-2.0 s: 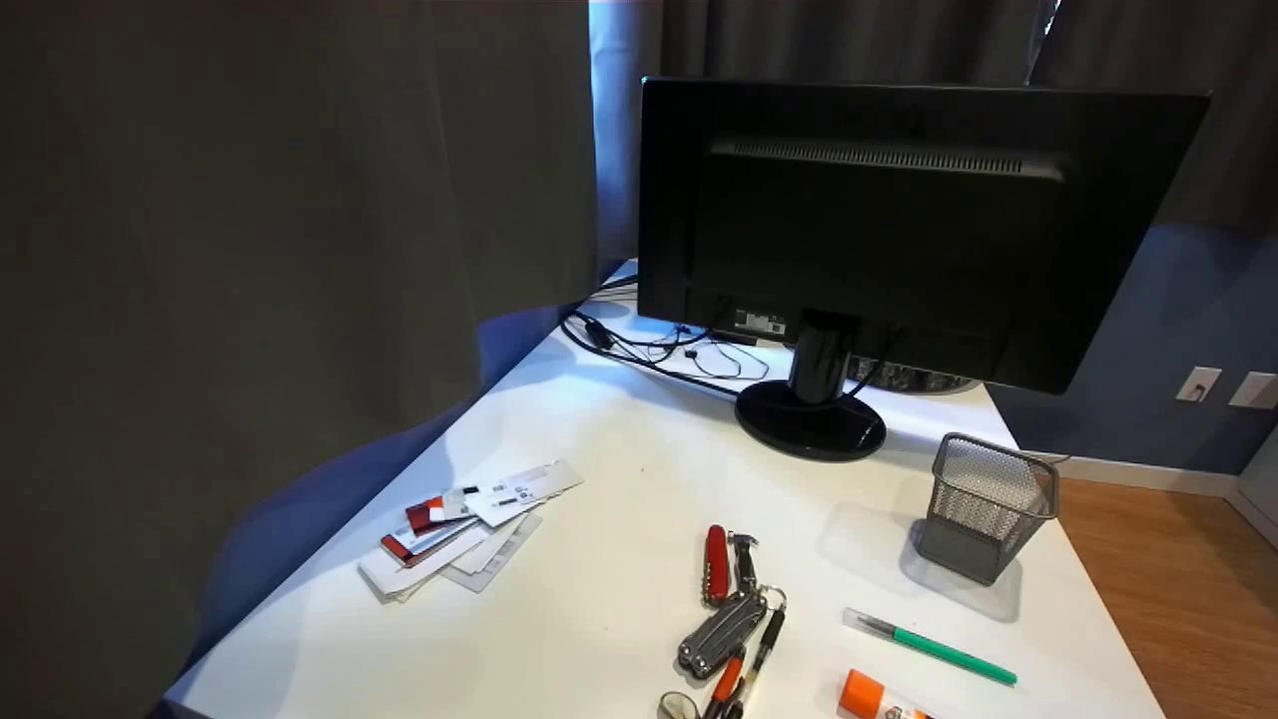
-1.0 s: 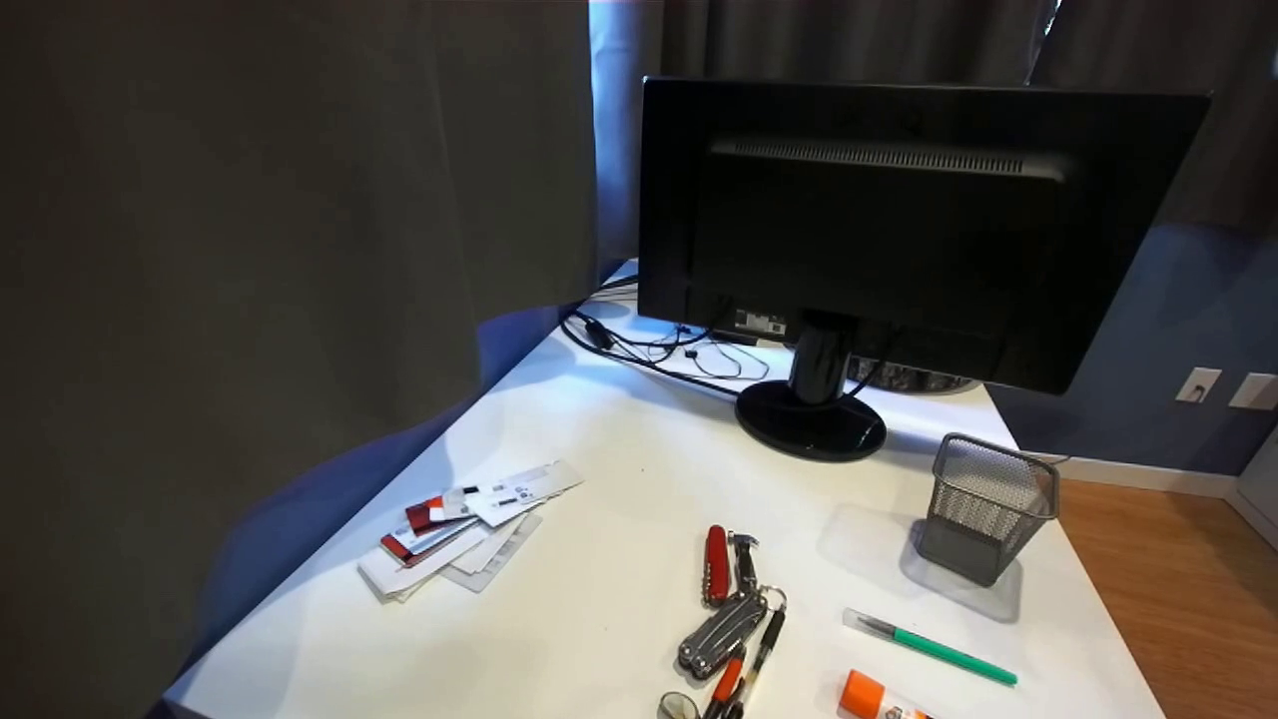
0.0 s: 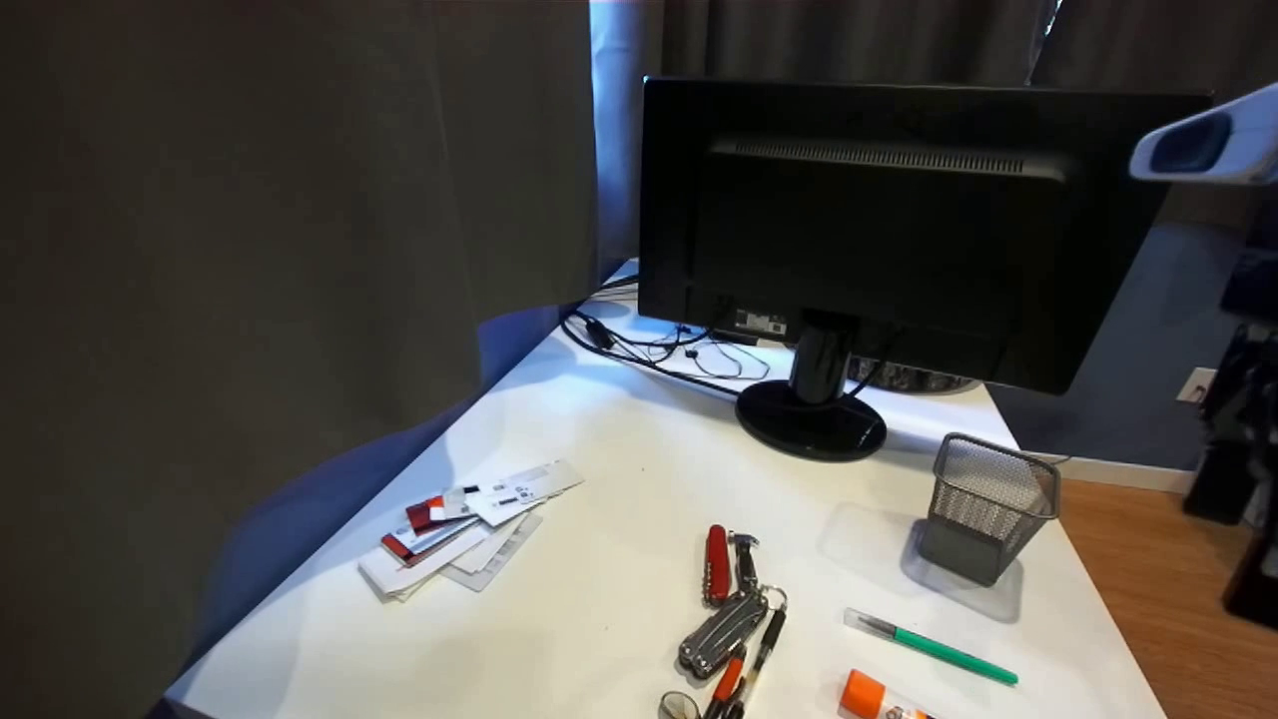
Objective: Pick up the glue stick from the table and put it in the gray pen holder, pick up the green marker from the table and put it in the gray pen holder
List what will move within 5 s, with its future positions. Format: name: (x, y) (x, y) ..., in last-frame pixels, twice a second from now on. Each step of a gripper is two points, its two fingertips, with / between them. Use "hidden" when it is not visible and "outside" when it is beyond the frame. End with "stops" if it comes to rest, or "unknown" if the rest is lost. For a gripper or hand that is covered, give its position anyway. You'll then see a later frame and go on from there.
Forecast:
glue stick with orange cap: (911, 715) (911, 715) (911, 715) (911, 715) (911, 715) (907, 717) (910, 717) (909, 705) (912, 669) (924, 570) (926, 541)
gripper: (1216, 515)/(1256, 608) (996, 613)/outside (903, 653)/outside (870, 650)/outside (865, 667)/outside (859, 660)/outside (871, 655)/outside (881, 684)/outside (871, 660)/(878, 691) (879, 546)/(887, 573) (890, 540)/(898, 567)

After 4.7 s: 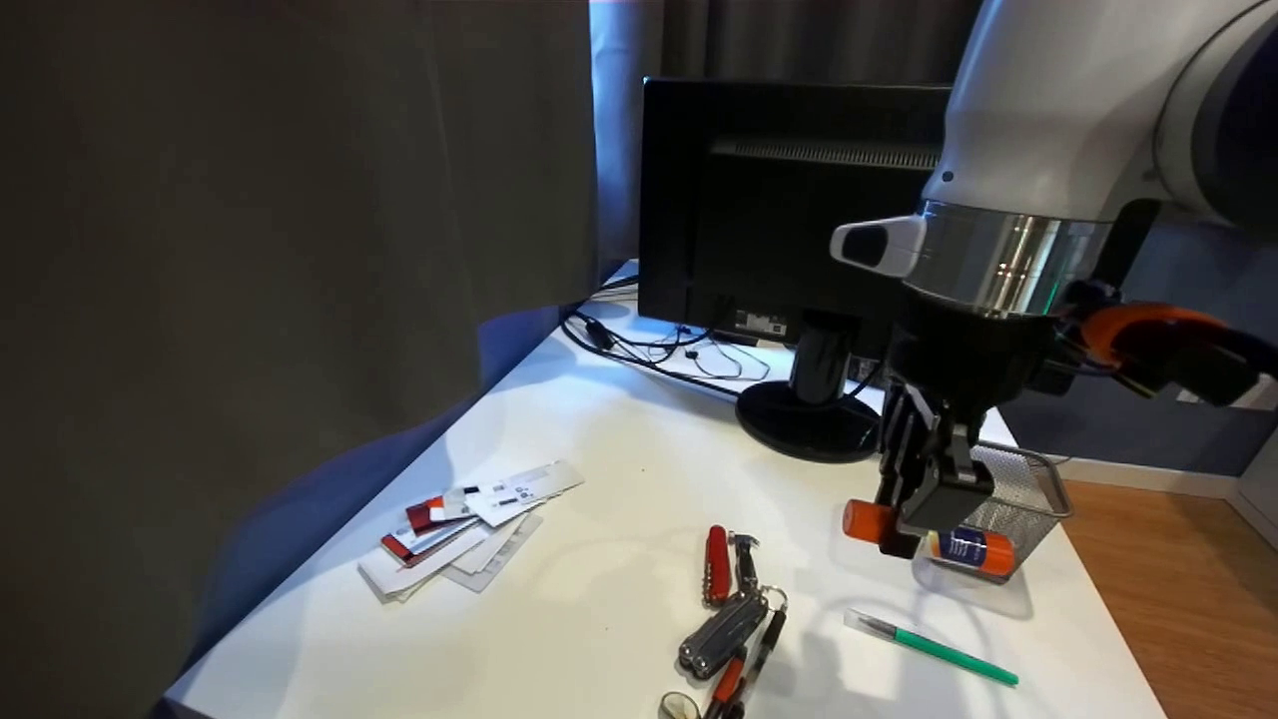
glue stick with orange cap: (929, 537) (925, 543) (907, 439) (938, 425) (967, 424) (988, 431) (990, 454) (985, 477) (996, 525) stops
gripper: (889, 521)/(896, 548) (887, 533)/(894, 559) (879, 422)/(877, 437) (920, 400)/(918, 411) (955, 401)/(957, 415) (966, 413)/(968, 428) (965, 435)/(967, 450) (965, 443)/(968, 462) (970, 420)/(976, 462) (943, 400)/(949, 444) (902, 462)/(915, 528)

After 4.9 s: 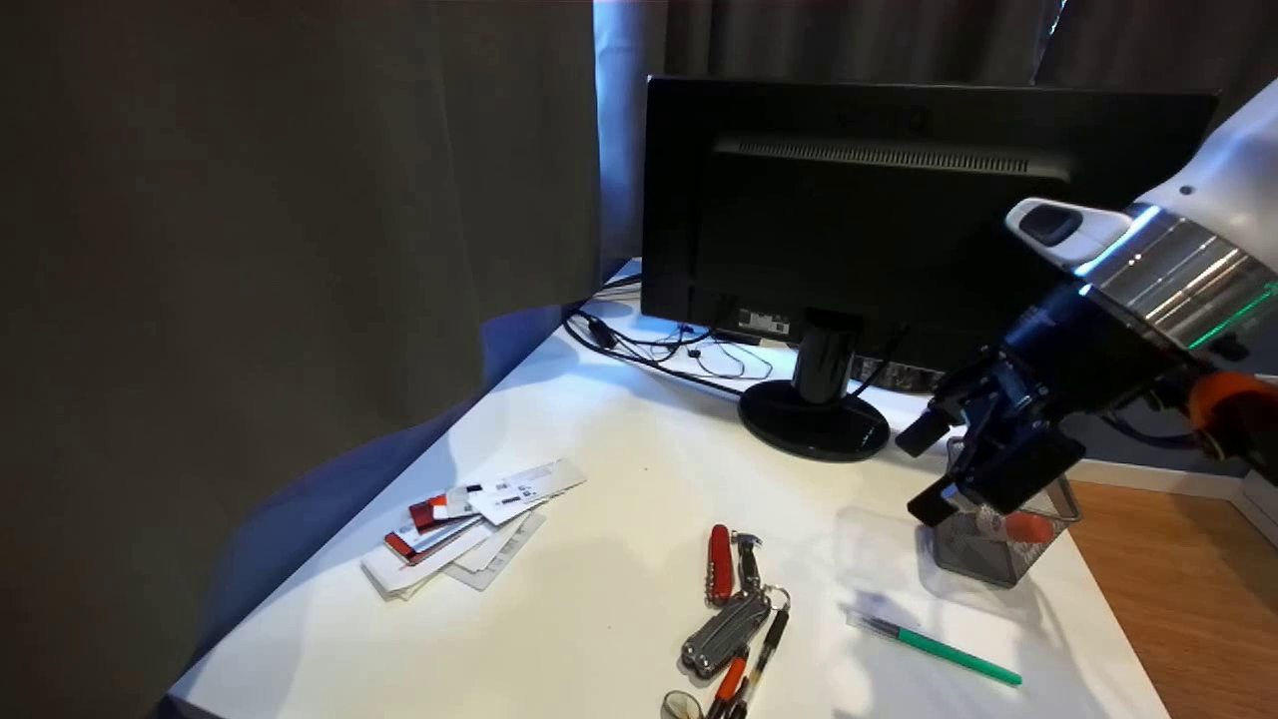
green marker: (931, 647) (931, 647) (931, 647) (930, 646) (929, 646) (929, 645) (929, 641) (928, 633) (918, 575) (927, 480) (937, 385)
gripper: (905, 451)/(916, 514) (899, 511)/(918, 588) (889, 565)/(909, 642) (878, 585)/(900, 661) (872, 608)/(888, 663) (876, 629)/(881, 647) (875, 613)/(890, 661) (877, 625)/(881, 637) (859, 562)/(863, 573) (862, 428)/(863, 436) (894, 360)/(894, 366)

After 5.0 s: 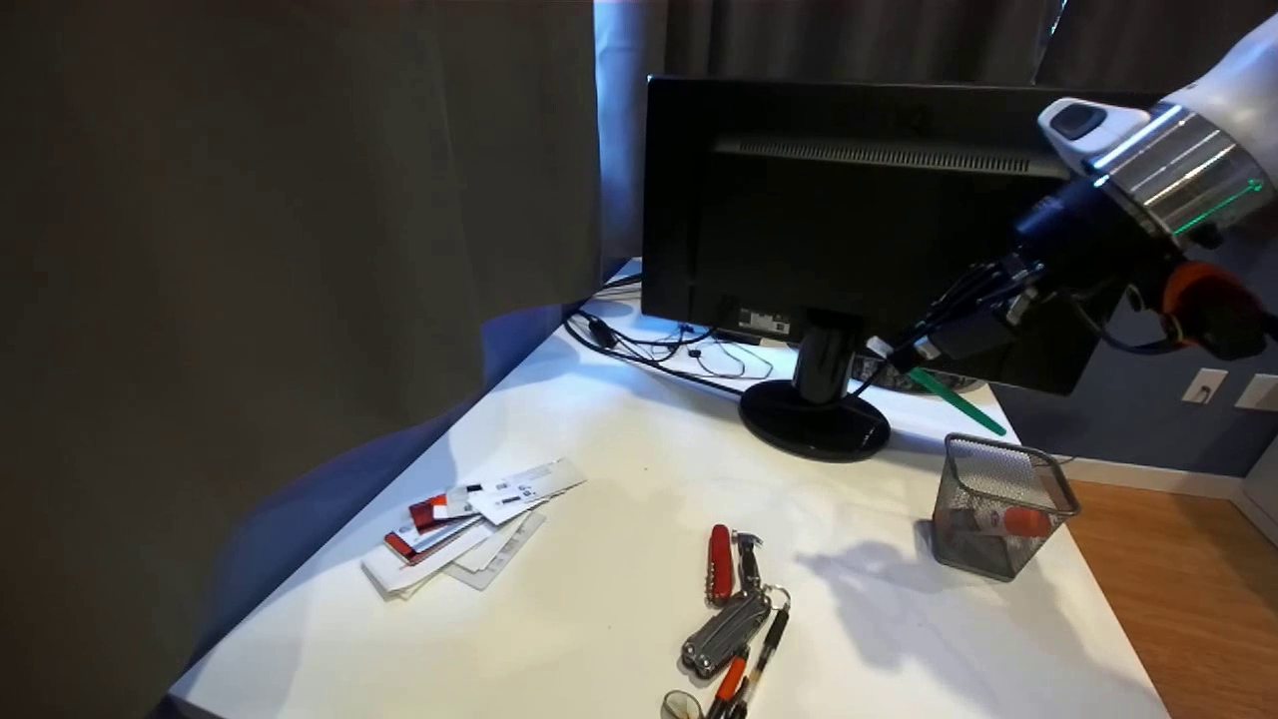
green marker: (937, 385) (953, 404) (970, 423) (977, 436) (968, 439) (978, 496) stops
gripper: (894, 360)/(894, 366) (928, 360)/(927, 365) (941, 384)/(942, 390) (944, 414)/(945, 421) (935, 411)/(935, 417) (938, 403)/(938, 425) (949, 384)/(950, 423) (960, 364)/(960, 400) (990, 350)/(989, 381) (1029, 329)/(1030, 358) (1048, 325)/(1050, 354)

